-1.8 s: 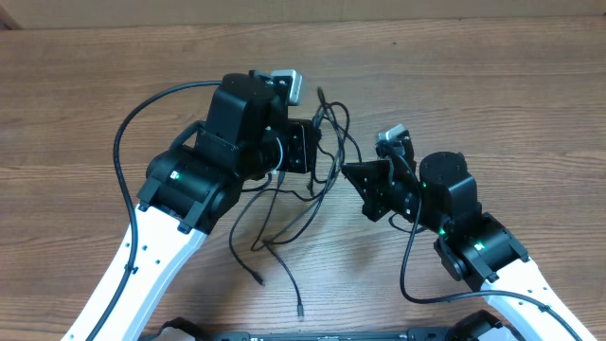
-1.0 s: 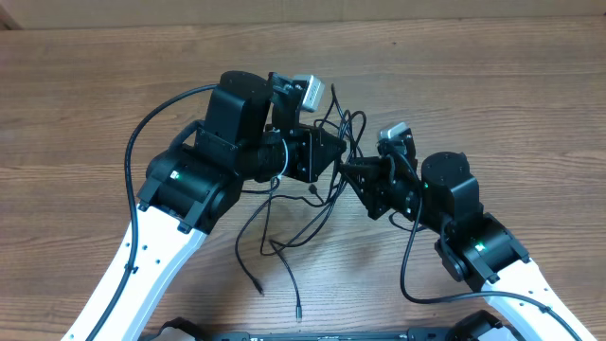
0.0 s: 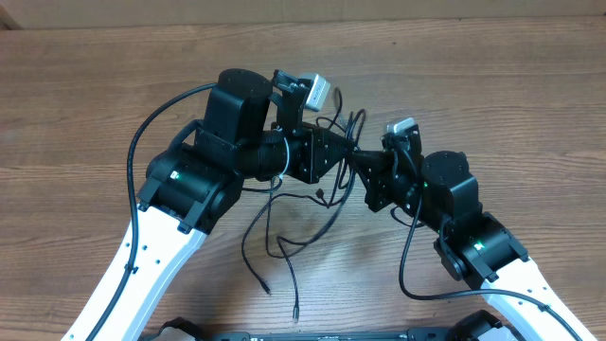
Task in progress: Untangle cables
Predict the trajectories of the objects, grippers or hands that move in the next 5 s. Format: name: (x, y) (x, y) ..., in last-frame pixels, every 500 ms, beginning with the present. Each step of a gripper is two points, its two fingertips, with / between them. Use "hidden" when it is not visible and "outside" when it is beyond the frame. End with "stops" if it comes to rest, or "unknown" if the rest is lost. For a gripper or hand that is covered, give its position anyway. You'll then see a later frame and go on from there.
thick black cable with metal plugs: (320, 186) (312, 181) (303, 172) (318, 176) (339, 186) (342, 185) (343, 186) (345, 188) (341, 191) (340, 194) (341, 196)
thin black USB cable: (305, 195) (302, 198) (299, 195) (302, 198) (311, 207) (313, 209) (312, 210) (309, 210) (307, 215) stops
short black USB cable: (311, 194) (304, 189) (294, 185) (302, 187) (316, 192) (320, 196) (320, 194) stops
robot's left gripper: (351, 147)/(351, 147) (331, 136)/(331, 136) (259, 126)/(259, 126) (289, 123)/(289, 123) (352, 153)/(352, 153) (351, 146)/(351, 147) (311, 124)/(311, 124) (305, 129)/(305, 129) (293, 142)/(301, 144) (303, 142)/(303, 142) (312, 132)/(320, 147)
robot's right gripper: (353, 155)/(354, 155) (345, 162)/(345, 162) (357, 165)/(357, 165) (373, 175)/(385, 166) (357, 169)/(387, 155) (361, 161)/(362, 160) (351, 164)/(352, 163) (351, 165)/(352, 164) (352, 165)/(353, 165) (352, 165)/(353, 165) (348, 172)/(348, 172)

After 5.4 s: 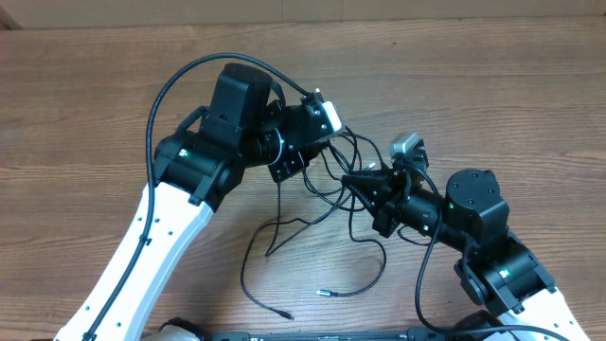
thick black cable with metal plugs: (341, 197) (339, 197) (310, 168) (321, 175) (331, 180) (338, 185) (343, 188) (344, 188) (345, 188) (346, 188) (339, 188)
thin black USB cable: (307, 220) (305, 220) (289, 197) (291, 205) (292, 211) (292, 214) (294, 217) (295, 219) stops
short black USB cable: (314, 194) (314, 194) (309, 176) (313, 183) (315, 186) stops
robot's left gripper: (316, 129)/(323, 146) (317, 143)/(317, 143) (262, 114)/(262, 115) (301, 135)/(301, 135) (316, 145)/(316, 145) (334, 167)/(334, 167) (341, 178)/(341, 178) (322, 154)/(322, 154) (330, 160)/(330, 160) (332, 159)/(332, 159) (315, 147)/(315, 147)
robot's right gripper: (346, 177)/(347, 176) (345, 177)/(346, 177) (343, 180)/(343, 180) (329, 190)/(352, 169) (327, 186)/(351, 168) (325, 176)/(352, 155) (328, 167)/(357, 152) (328, 174)/(348, 162) (341, 163)/(365, 153) (348, 161)/(359, 157) (346, 167)/(346, 167)

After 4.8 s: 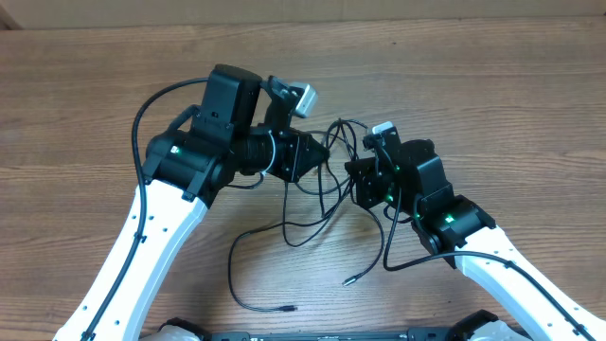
thick black cable with metal plugs: (345, 188) (329, 188) (325, 186) (331, 194) (329, 198) (325, 195) (288, 159) (250, 133) (241, 106) (215, 111) (190, 116)
thin black USB cable: (295, 221) (290, 223) (291, 226) (297, 230) (298, 229) (298, 234) (292, 213) (288, 208) (288, 208) (289, 211) (291, 214)
short black USB cable: (318, 187) (316, 186) (319, 184) (324, 190) (325, 190) (326, 190) (320, 182) (303, 176) (303, 182) (308, 188) (312, 195)
robot's left gripper: (327, 155)/(327, 155) (294, 136)/(294, 136) (278, 144)/(278, 144) (274, 157)/(274, 157) (275, 163)/(276, 163) (280, 153)/(280, 153) (230, 101)/(230, 100) (179, 56)/(180, 56) outside outside (132, 26)/(132, 26)
robot's right gripper: (349, 164)/(350, 164) (336, 175)/(336, 175) (338, 173)/(338, 173) (352, 169)/(352, 169) (398, 164)/(398, 164) (402, 174)/(434, 188) (392, 183)/(435, 200) (382, 183)/(424, 200) stops

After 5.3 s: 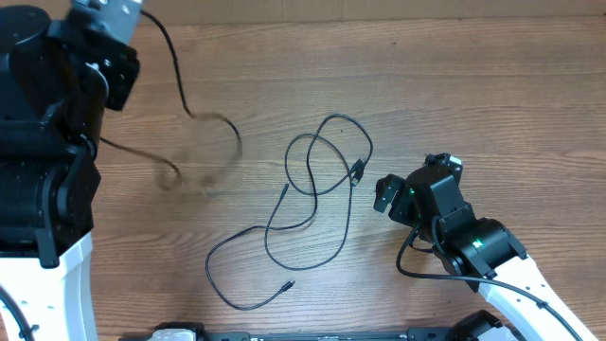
thick black cable with metal plugs: (175, 118) (201, 88) (227, 57) (232, 19) (265, 21) (186, 27) (159, 40) (126, 68) (115, 78) (111, 81) (109, 80)
robot's left gripper: (91, 21)/(91, 21) outside outside outside outside outside (80, 50)/(80, 50) (37, 98)/(43, 58) (53, 97)/(57, 57) (97, 126)/(122, 97) (89, 133)/(131, 120)

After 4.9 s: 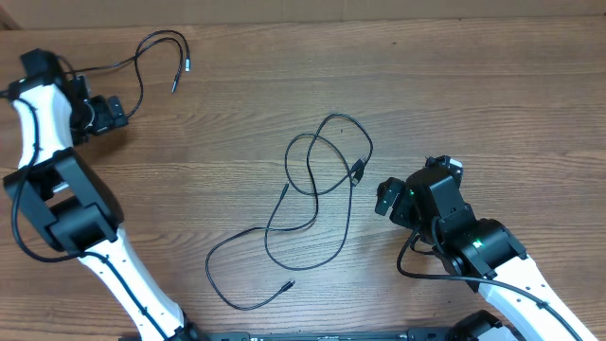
thick black cable with metal plugs: (109, 81) (109, 78) (110, 71) (111, 60) stops
robot's left gripper: (87, 138)/(127, 122) (98, 133)/(141, 125) (94, 126)/(136, 118) (75, 101)/(116, 93) (52, 106)/(92, 92) (56, 99)/(95, 82) (118, 63)/(167, 66) (245, 113)/(281, 138) (301, 154)/(332, 187) (300, 189)/(335, 215) (298, 205)/(318, 217)
robot's right gripper: (383, 188)/(426, 205) (383, 188)/(426, 205) (383, 188)/(426, 205) (383, 188)/(426, 205) (383, 188)/(426, 205) (384, 191)/(427, 207) (392, 191)/(435, 209) (468, 173)/(512, 204) (499, 175)/(539, 209) (492, 176)/(533, 207) (491, 176)/(532, 207)

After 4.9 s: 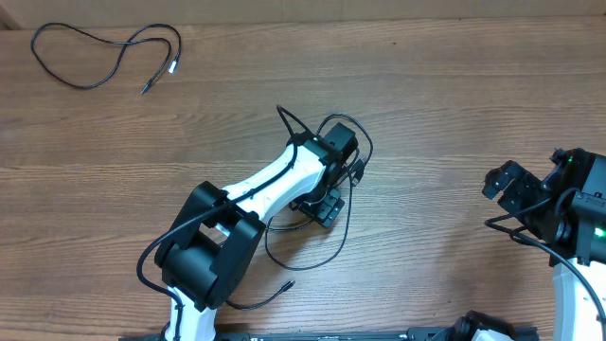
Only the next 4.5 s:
thin black USB cable: (292, 216) (304, 162) (312, 105) (291, 76) (266, 103) (256, 107) (246, 78) (258, 95) (241, 112) (251, 128)
short black USB cable: (315, 199) (324, 180) (326, 161) (312, 152) (312, 153) (316, 156) (333, 166) stops
robot's left gripper: (294, 201)/(323, 220) (314, 194)/(314, 194) (298, 19)/(298, 19) (290, 5)/(290, 5) (228, 18)/(228, 18) (269, 39)/(269, 39) (231, 14)/(231, 15) (219, 14)/(220, 15) (188, 43)/(188, 43) (219, 59)/(219, 59)

